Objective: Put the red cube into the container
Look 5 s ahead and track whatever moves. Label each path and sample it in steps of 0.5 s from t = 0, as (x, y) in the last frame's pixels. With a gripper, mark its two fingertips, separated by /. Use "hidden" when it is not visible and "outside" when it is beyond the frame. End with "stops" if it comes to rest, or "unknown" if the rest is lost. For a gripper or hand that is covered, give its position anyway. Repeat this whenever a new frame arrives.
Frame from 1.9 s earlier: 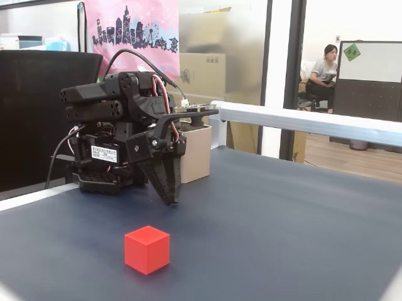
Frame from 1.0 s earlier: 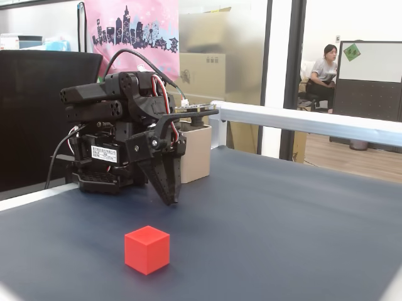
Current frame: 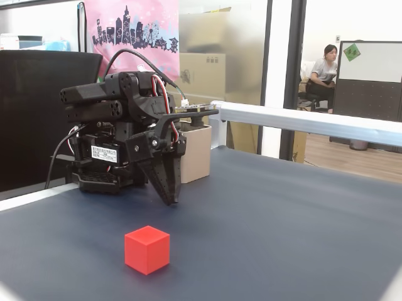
gripper: (169, 202)/(169, 202) (169, 202)/(169, 202) (169, 202)/(169, 202) (169, 202)/(169, 202) (185, 201)/(186, 200) (208, 178)/(208, 178) (182, 153)/(184, 152) (124, 175)/(149, 171) (121, 218)/(156, 219) (131, 258)/(168, 267) (134, 266)/(170, 277)

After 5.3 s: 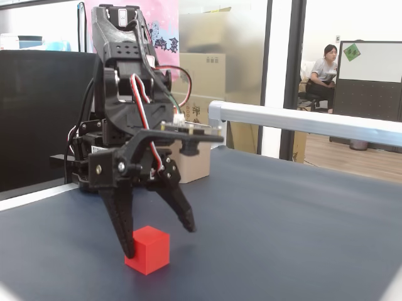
red cube: (147, 250) (149, 249) (151, 247) (166, 203) (180, 158) (195, 114) (187, 113) (182, 112) (183, 111) hidden hidden
gripper: (135, 268)/(169, 279) (137, 271)/(147, 275) (139, 271)/(148, 274) (201, 187)/(211, 187) (212, 139)/(223, 137) (189, 120)/(199, 118) (180, 115)/(188, 113) (178, 115)/(187, 113) (179, 115)/(190, 112) (181, 114)/(200, 109) (183, 113)/(204, 108)

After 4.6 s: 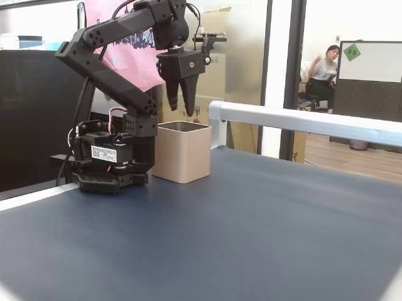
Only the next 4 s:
gripper: (182, 114)/(201, 109) (183, 113)/(204, 108) (192, 112)/(193, 112) (210, 149)/(210, 148) (201, 187)/(201, 187) (194, 198)/(194, 198) (171, 203)/(172, 203) (168, 202)/(168, 202) (168, 202)/(168, 202)

